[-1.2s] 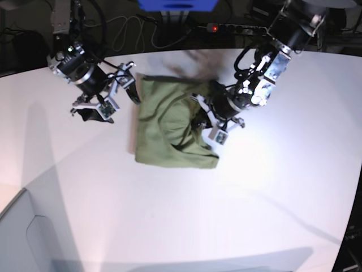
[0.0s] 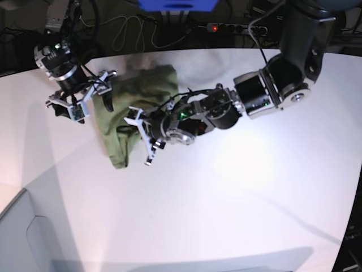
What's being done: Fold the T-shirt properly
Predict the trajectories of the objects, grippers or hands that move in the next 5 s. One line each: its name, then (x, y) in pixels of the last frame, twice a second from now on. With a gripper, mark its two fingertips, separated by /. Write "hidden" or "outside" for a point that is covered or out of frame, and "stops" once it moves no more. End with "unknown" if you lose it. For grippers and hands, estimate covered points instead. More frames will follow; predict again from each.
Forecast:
olive green T-shirt: (139, 112) (145, 119) (145, 119) (145, 119) (145, 119) (147, 119) (149, 119) (150, 119) (151, 120) (152, 122) (152, 123)
robot's left gripper: (147, 143)/(148, 141) (148, 176)/(152, 158) (230, 203)/(219, 186) (309, 149)/(291, 142) (318, 125)/(301, 121) (307, 111)/(290, 108) (300, 100)/(283, 97) (302, 87)/(284, 85) (312, 67)/(294, 66) (320, 55)/(302, 55) (315, 51)/(298, 52)
robot's right gripper: (104, 115)/(79, 123) (102, 115)/(78, 122) (94, 117)/(73, 121) (89, 104)/(88, 104) (96, 92)/(95, 92) (81, 114)/(80, 114) (103, 99)/(102, 99) (101, 131)/(100, 132) (134, 141)/(133, 141) (139, 165)/(138, 165) (107, 145)/(106, 145)

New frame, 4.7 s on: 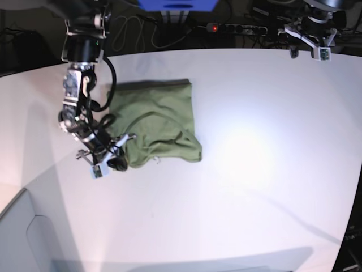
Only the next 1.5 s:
robot's left gripper: (320, 53)/(302, 54) (314, 49)/(297, 51) (295, 33)/(295, 33) (279, 5)/(279, 5)
robot's right gripper: (119, 170)/(118, 171) (110, 125)/(109, 125) (81, 103)/(80, 103) (103, 31)/(103, 31)

